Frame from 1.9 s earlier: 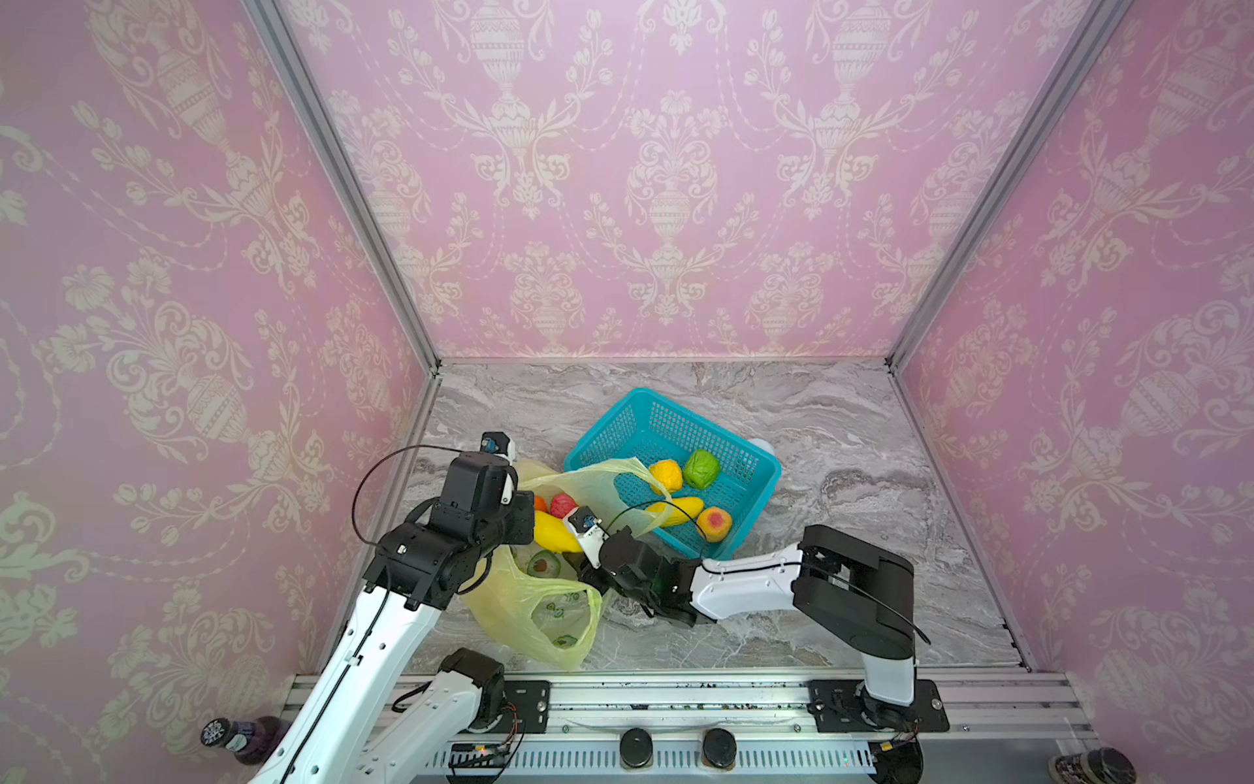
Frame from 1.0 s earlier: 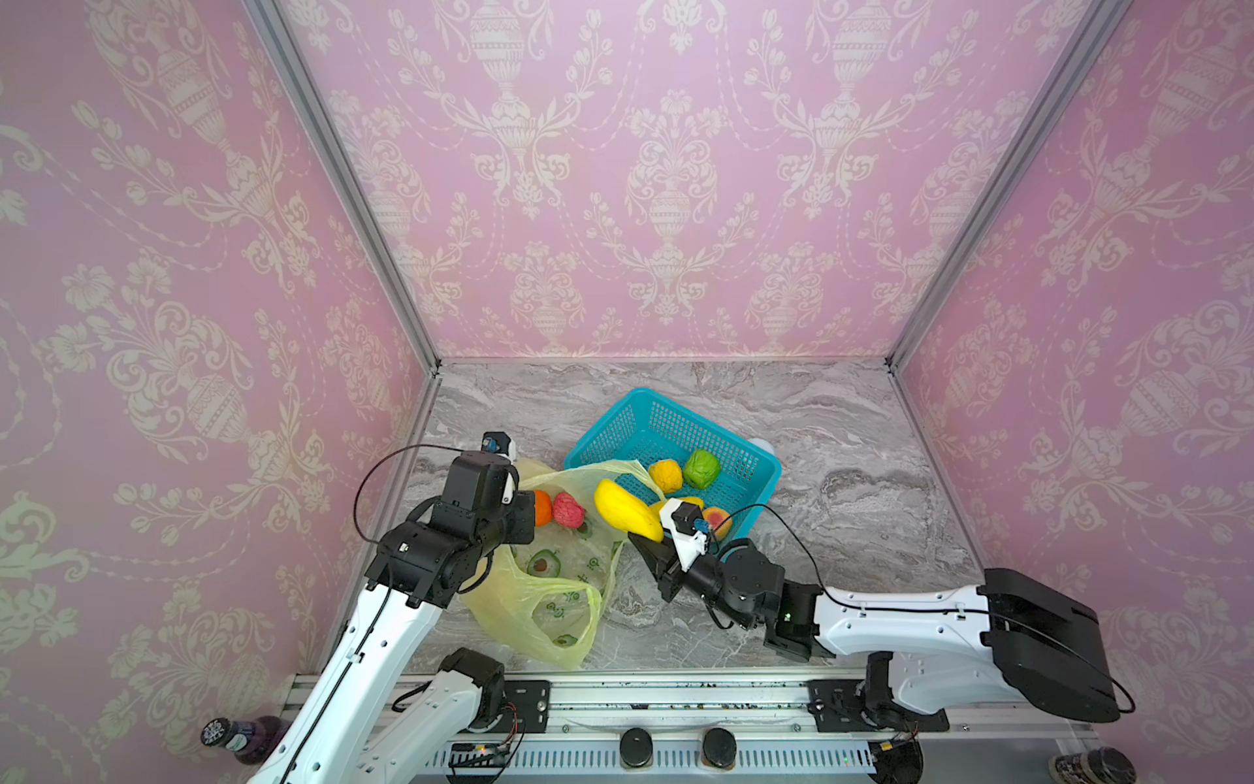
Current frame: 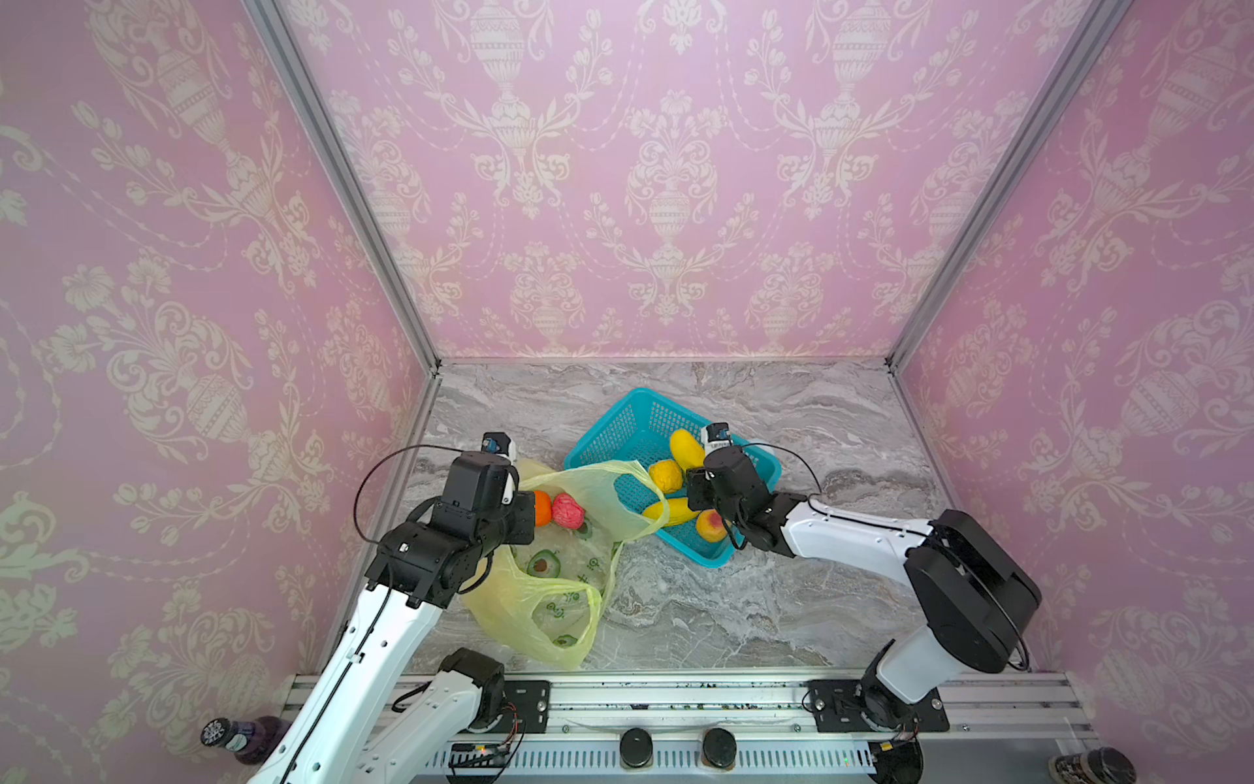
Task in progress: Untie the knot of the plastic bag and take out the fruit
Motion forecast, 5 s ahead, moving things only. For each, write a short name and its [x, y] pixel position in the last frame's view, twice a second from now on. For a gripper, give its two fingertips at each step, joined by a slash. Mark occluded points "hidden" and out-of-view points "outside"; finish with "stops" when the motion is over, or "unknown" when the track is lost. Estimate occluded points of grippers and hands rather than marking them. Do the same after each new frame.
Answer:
yellow mango: [688, 451] [664, 456] stops
yellow lemon: [666, 474] [624, 482] stops
robot's right gripper: [688, 473]/[699, 472] [664, 470]/[679, 468] [664, 472]/[701, 468] [684, 487]/[702, 479] [610, 529]/[621, 517] [583, 520]/[591, 513] [555, 546]/[569, 529] [532, 526]/[568, 495] [556, 512]/[589, 487] [578, 517]/[601, 500] [577, 524]/[602, 505]

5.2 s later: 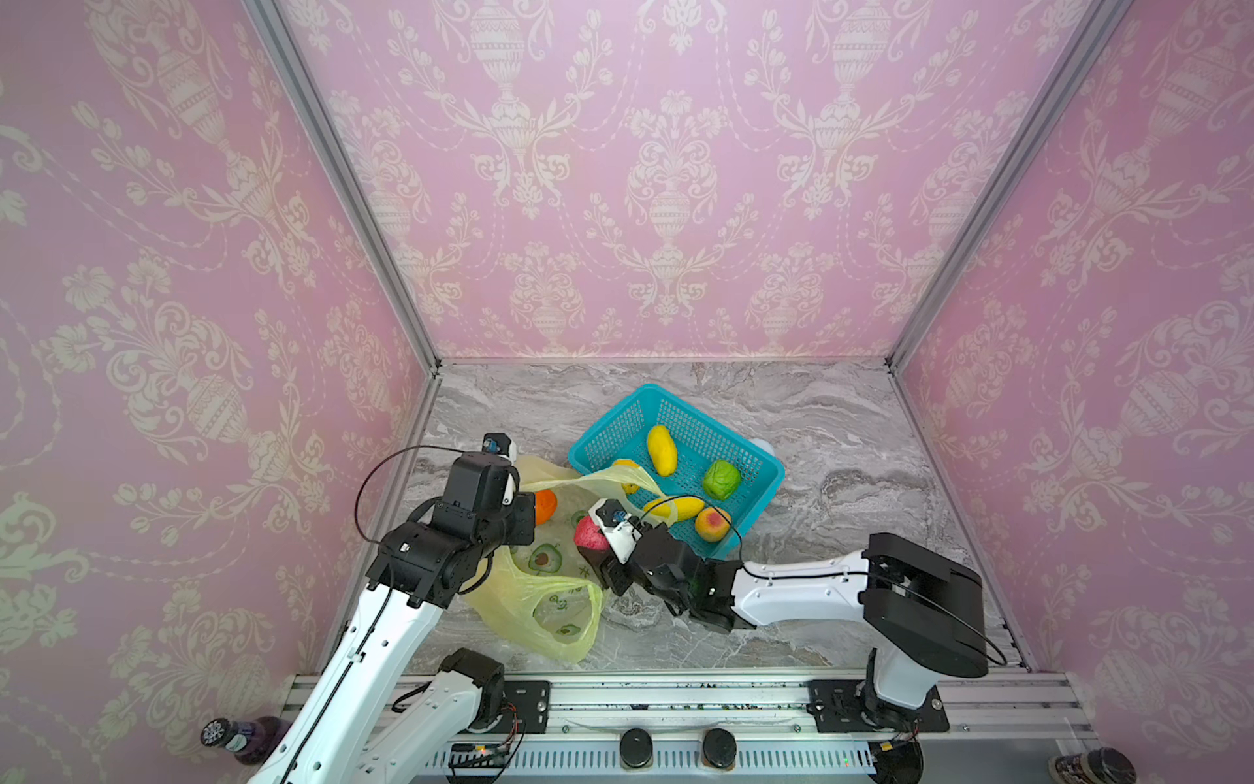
pinkish-red fruit: [592, 533] [662, 494] [705, 472] hidden [692, 472] stops
robot's right gripper: [580, 547]/[603, 524] [643, 502]/[669, 485] [689, 474]/[716, 472] [671, 462]/[698, 461] [675, 468]/[716, 466] [694, 478]/[727, 469] [619, 522]/[642, 498] [588, 521]/[605, 502] [555, 566]/[574, 538] [515, 588]/[539, 547] [485, 595]/[508, 555]

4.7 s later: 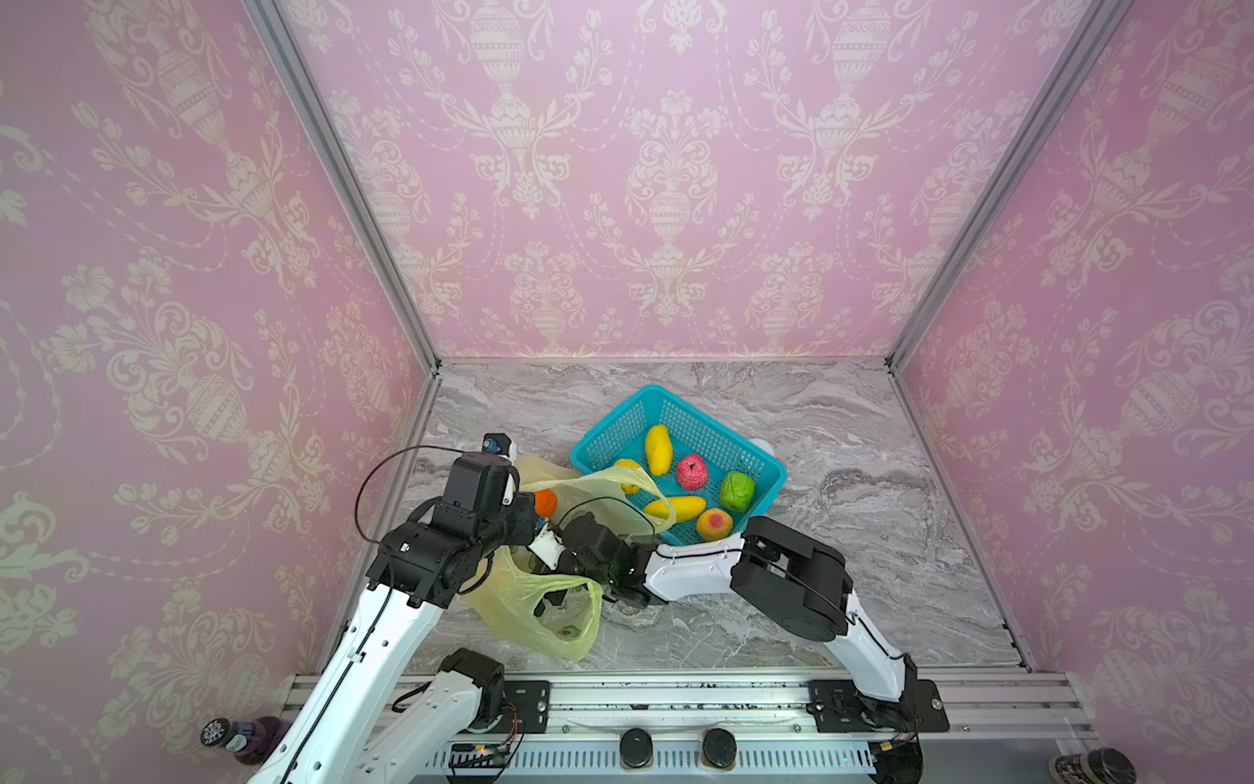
orange-yellow mango: hidden hidden hidden hidden [549, 543] hidden [544, 597] [528, 594] [535, 590] [581, 562] [653, 498]
round orange fruit: [539, 506] [539, 506] [539, 506] [559, 517] stops
robot's right gripper: [502, 592]/[526, 549] [480, 594]/[502, 556] [491, 581]/[504, 563] [524, 575]/[533, 559] [539, 557]/[548, 543] [536, 554]/[541, 545] [505, 604]/[525, 566] [523, 624]/[541, 591] [533, 607]/[545, 587] [582, 588]/[594, 568] [665, 502]/[682, 490]

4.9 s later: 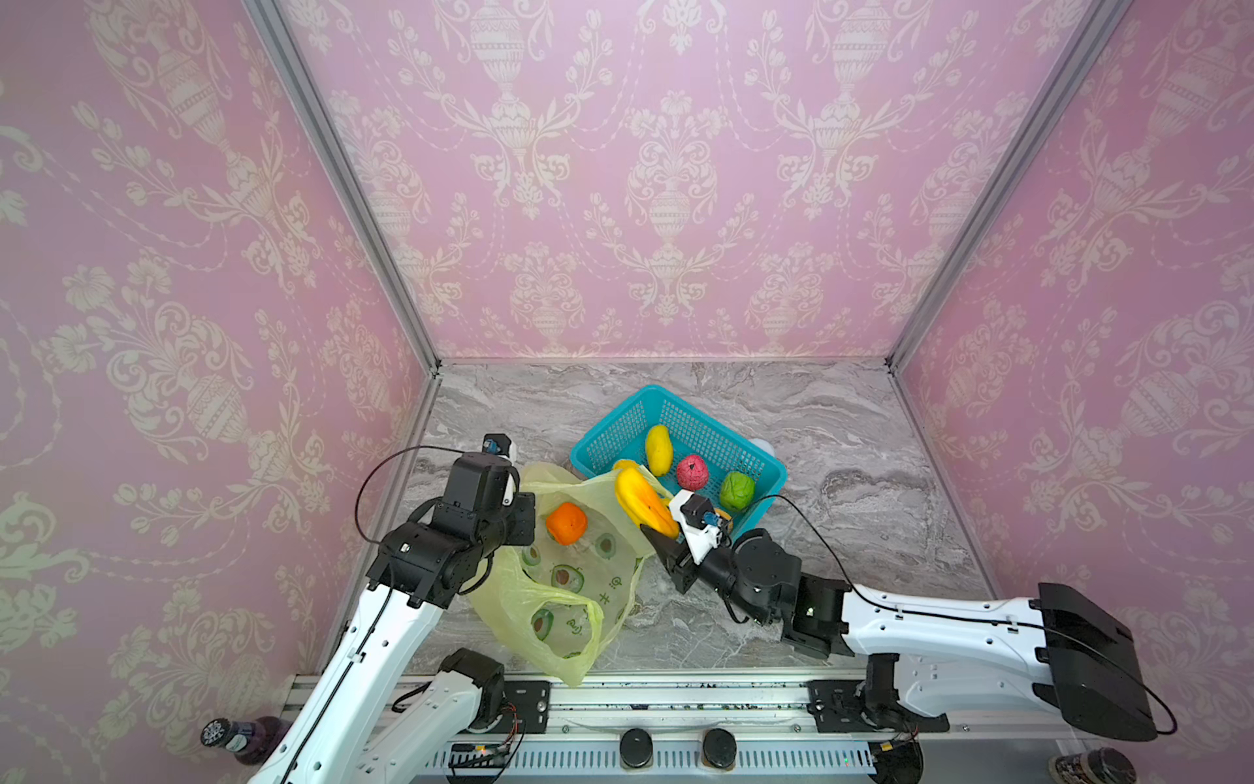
orange-yellow mango: [647, 504] [677, 477] [691, 459] [683, 463] [677, 474] stops
robot's right gripper: [641, 526]/[657, 510] [713, 471]/[730, 468] [680, 472]/[695, 470] [675, 476]/[710, 472] [701, 475]/[742, 470] [652, 550]/[673, 520] [588, 566]/[599, 548] [588, 571]/[604, 546] [580, 567]/[585, 558] [618, 569]/[642, 536] [671, 549]/[700, 517]

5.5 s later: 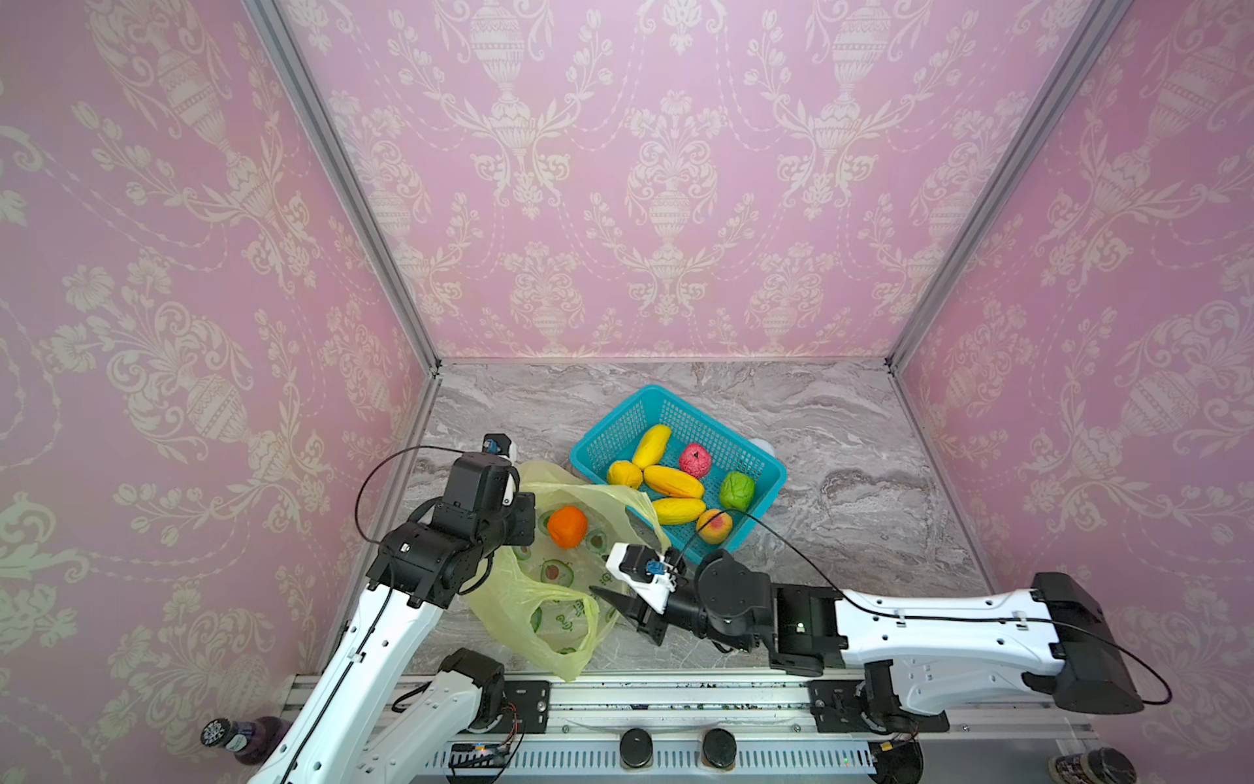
yellow-green plastic bag: [555, 563] [555, 563] [555, 563] [553, 559] [553, 560] [553, 561] [553, 561] [554, 554] [556, 553] [553, 561] [527, 505]
round orange fruit: [566, 525] [566, 525] [565, 522] [560, 517] [558, 517] [558, 520] [555, 521] hidden [560, 517] [578, 529] [611, 531]
robot's left gripper: [519, 504]/[520, 504] [519, 504]/[520, 504] [519, 504]/[520, 504] [519, 505]/[521, 505] [519, 505]/[521, 505] [519, 504]/[521, 505] [519, 505]/[521, 505] [520, 505]/[521, 505] [520, 505]/[521, 505] [513, 496]/[514, 496] [480, 435]/[481, 435]
robot's right gripper: [591, 588]/[603, 561] [578, 563]/[585, 551] [550, 548]/[577, 520] [550, 546]/[581, 517] [564, 539]/[581, 523] [583, 549]/[598, 533] [545, 545]/[579, 514] [531, 526]/[570, 499] [554, 527]/[575, 511] [564, 543]/[585, 522] [593, 556]/[612, 533]

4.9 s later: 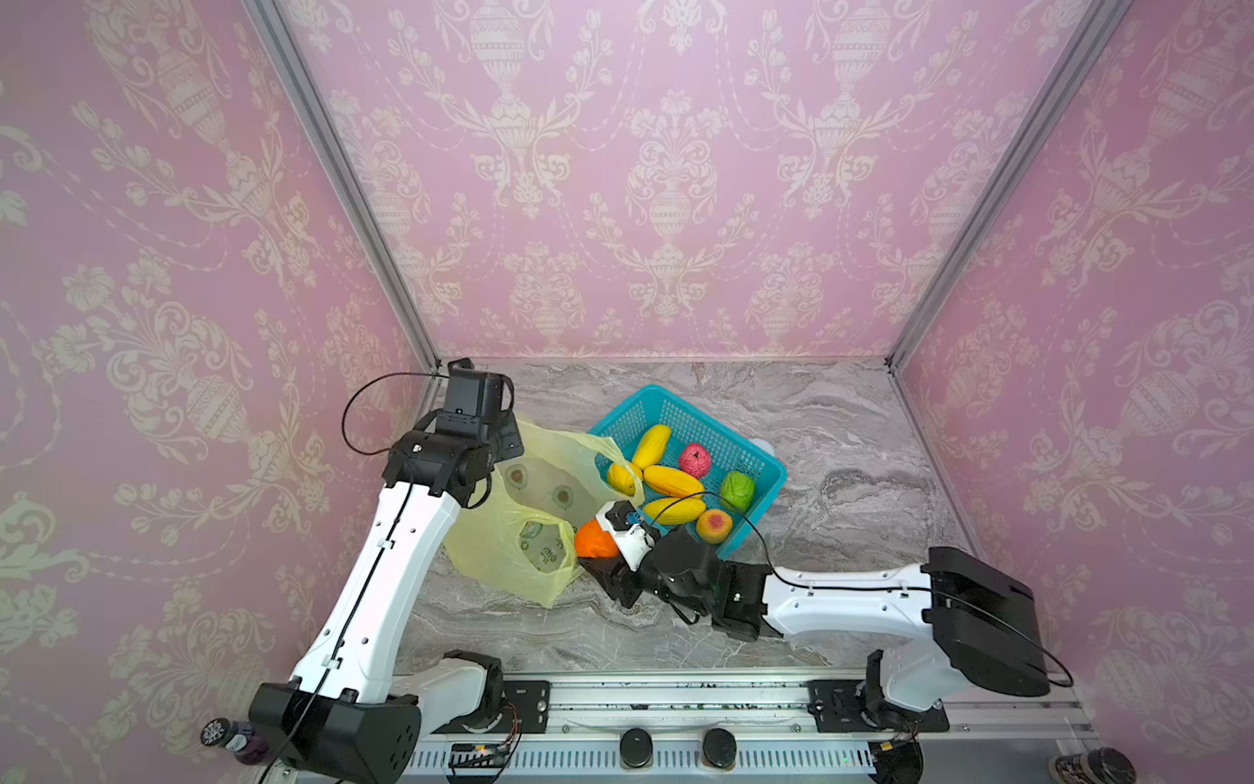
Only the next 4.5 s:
yellow-green plastic bag: [529, 508] [520, 494] [511, 474] [521, 442] [510, 430] [500, 411] [496, 402] [501, 395] stops
yellow mango: [651, 447] [651, 447] [651, 447] [654, 444] [666, 431] stops
pinkish-red fruit: [696, 461] [696, 461] hidden hidden hidden [727, 470] stops
round orange fruit: [596, 541] [670, 490] [694, 453] [680, 445] [695, 446] stops
yellow lemon: [623, 476] [623, 476] [623, 476] [626, 472] [637, 459] stops
robot's left gripper: [491, 434]/[492, 433] [473, 441]/[474, 440] [456, 422]/[457, 422] [480, 398]/[484, 396] [452, 399]/[499, 374] [413, 468]/[466, 437] [422, 511]/[465, 484] [426, 482]/[463, 461] [452, 484]/[498, 467] [473, 485]/[520, 476]
robot's right gripper: [580, 559]/[599, 536] [694, 480]/[718, 469] [679, 461]/[702, 458] [660, 453]/[682, 451] [666, 453]/[709, 450] [715, 429]/[764, 430] [835, 429]/[887, 450] [835, 500]/[885, 515] [817, 471]/[864, 480] [806, 461]/[853, 466]

